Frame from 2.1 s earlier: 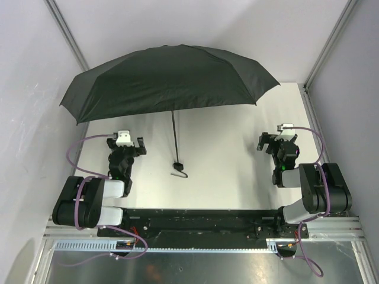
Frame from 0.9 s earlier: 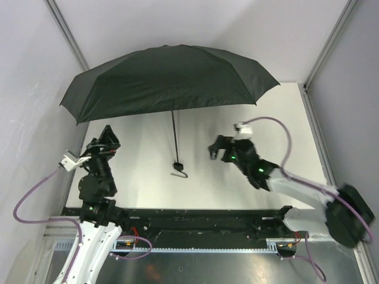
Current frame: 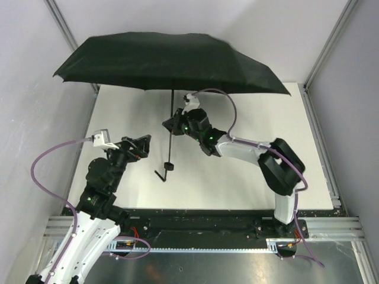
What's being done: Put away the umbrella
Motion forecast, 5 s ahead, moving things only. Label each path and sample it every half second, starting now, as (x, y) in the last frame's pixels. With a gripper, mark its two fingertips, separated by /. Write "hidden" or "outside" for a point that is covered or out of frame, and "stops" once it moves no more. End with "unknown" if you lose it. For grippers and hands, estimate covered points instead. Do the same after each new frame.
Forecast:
black folding umbrella: (171, 67) (181, 53) (191, 61) (194, 72) (188, 84) (192, 82) (199, 79) (204, 77) (201, 74) (194, 70) (190, 75)
robot's left gripper: (132, 138)/(149, 134) (179, 157)/(185, 163) (188, 165)/(188, 165) (185, 167)/(185, 168) (187, 160)/(193, 163) (193, 169)/(193, 169) (197, 173)/(197, 173) (196, 178)/(196, 178) (196, 175)/(196, 175) (197, 172)/(197, 172) (198, 171)/(198, 171)
robot's right gripper: (164, 123)/(164, 123) (168, 124)/(168, 124) (171, 125)/(174, 125) (175, 122)/(175, 122) (178, 129)/(178, 129) (174, 122)/(186, 122) (190, 102)/(193, 104) (199, 76)/(195, 77) (204, 66)/(198, 68) (202, 63)/(194, 67) (193, 67)/(193, 67)

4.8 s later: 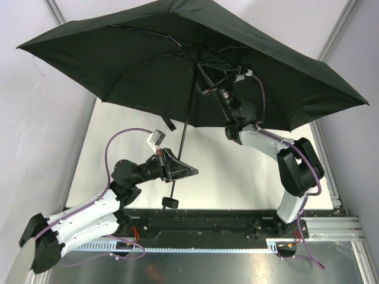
black folding umbrella: (192, 69) (186, 90) (189, 94) (187, 90) (184, 88) (188, 85) (203, 73) (162, 51) (164, 53) (186, 61) (185, 59)
robot's left gripper: (198, 170)/(198, 171) (201, 172)/(200, 174) (206, 171)/(206, 172) (204, 171)/(204, 171) (203, 171)/(203, 172) (199, 166)/(199, 166) (201, 152)/(200, 152) (191, 125)/(191, 125) (191, 129)/(191, 128) (200, 140)/(200, 140) (200, 138)/(200, 138)
robot's right gripper: (199, 62)/(193, 66) (192, 72)/(192, 72) (189, 83)/(194, 86) (186, 80)/(191, 88) (186, 73)/(186, 76) (188, 74)/(188, 76) (210, 59)/(212, 60) (172, 106)/(172, 106) (179, 77)/(188, 83) (179, 52)/(181, 61) (183, 47)/(182, 55)

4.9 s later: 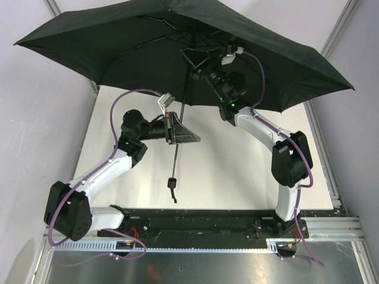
black folding umbrella: (185, 59) (186, 62) (186, 62) (200, 72) (207, 84) (220, 69) (208, 81) (195, 97) (208, 101) (217, 112) (240, 106)
robot's left gripper: (200, 138)/(200, 138) (199, 137)/(199, 137) (199, 137)/(199, 137) (195, 150)/(195, 150) (194, 162)/(193, 163) (204, 171)/(204, 171) (194, 138)/(194, 138) (194, 153)/(195, 153) (202, 161)/(202, 163) (209, 168)/(209, 169) (199, 172)/(199, 175)
robot's right gripper: (183, 48)/(182, 55) (182, 47)/(182, 51) (182, 50)/(183, 51) (188, 80)/(189, 81) (192, 85)/(194, 86) (205, 71)/(206, 72) (174, 119)/(176, 120) (185, 115)/(187, 115) (194, 114)/(196, 115) (203, 123)/(205, 123) (217, 123)/(218, 123)

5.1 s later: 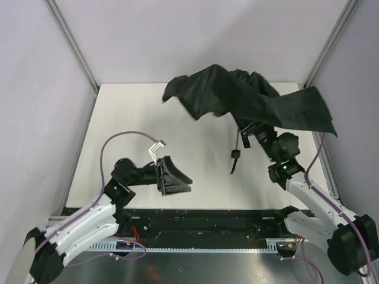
black folding umbrella: (249, 101) (238, 97) (234, 98) (226, 99) (222, 97) (210, 98) (215, 94) (224, 121) (218, 125) (214, 126) (211, 131)
robot's left gripper: (192, 180)/(191, 187) (203, 155)/(207, 159) (210, 158)/(210, 158) (211, 151)/(211, 151) (202, 149)/(203, 150) (206, 147)/(206, 147) (185, 154)/(191, 171) (161, 92)/(176, 100) (189, 115)/(203, 120) (202, 111)/(203, 112) (196, 113)/(198, 113)
robot's right gripper: (232, 111)/(233, 111) (225, 109)/(226, 110) (219, 110)/(221, 112) (205, 121)/(207, 122) (208, 107)/(210, 109) (195, 116)/(197, 117) (207, 103)/(209, 103) (210, 133)/(211, 130) (203, 141)/(204, 138) (201, 144)/(203, 139) (193, 148)/(198, 144)

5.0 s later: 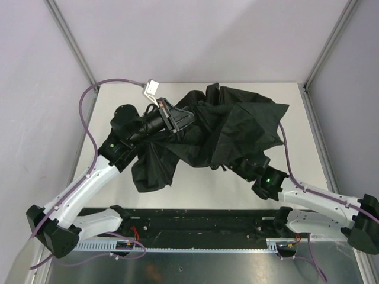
black folding umbrella: (210, 131) (212, 131) (201, 140) (204, 133) (200, 128) (190, 125) (182, 123) (182, 125) (187, 127) (192, 123) (189, 118)
robot's left gripper: (196, 113)/(197, 113) (180, 109)/(187, 110) (194, 111)/(198, 119) (202, 111)/(203, 112) (180, 103)/(182, 104) (170, 99)/(173, 99) (170, 100)/(173, 100) (173, 103)/(175, 103) (175, 106)/(178, 106) (177, 109)/(179, 109) (174, 104)/(176, 105)
robot's right gripper: (194, 146)/(197, 145) (197, 143)/(199, 140) (190, 157)/(190, 154) (190, 158)/(190, 154) (198, 151)/(207, 142) (201, 154)/(211, 145) (169, 158)/(176, 153) (160, 158)/(162, 156) (174, 146)/(174, 146) (185, 143)/(185, 143) (174, 151)/(187, 143)

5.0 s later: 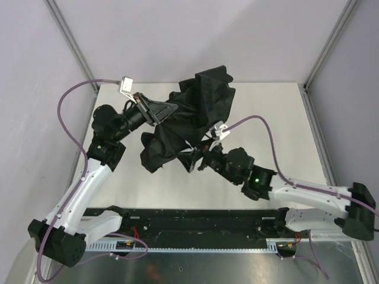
black folding umbrella: (189, 118) (188, 111) (189, 112) (184, 114) (182, 119) (186, 125) (187, 129) (183, 132) (185, 132) (186, 132) (184, 124)
robot's left gripper: (174, 103)/(176, 104) (173, 97)/(175, 99) (175, 99)/(177, 102) (171, 96)/(173, 98) (172, 105)/(174, 108) (177, 118)/(178, 123) (179, 120)/(180, 124) (181, 120)/(182, 124) (176, 124)/(178, 130) (175, 122)/(177, 128) (169, 102)/(171, 105)
robot's right gripper: (176, 154)/(189, 144) (208, 148)/(217, 139) (197, 155)/(197, 152) (163, 164)/(163, 163) (204, 163)/(213, 150) (233, 117)/(236, 115) (193, 139)/(195, 136) (190, 146)/(202, 138) (239, 134)/(249, 133) (235, 129)/(235, 129) (185, 153)/(185, 153)

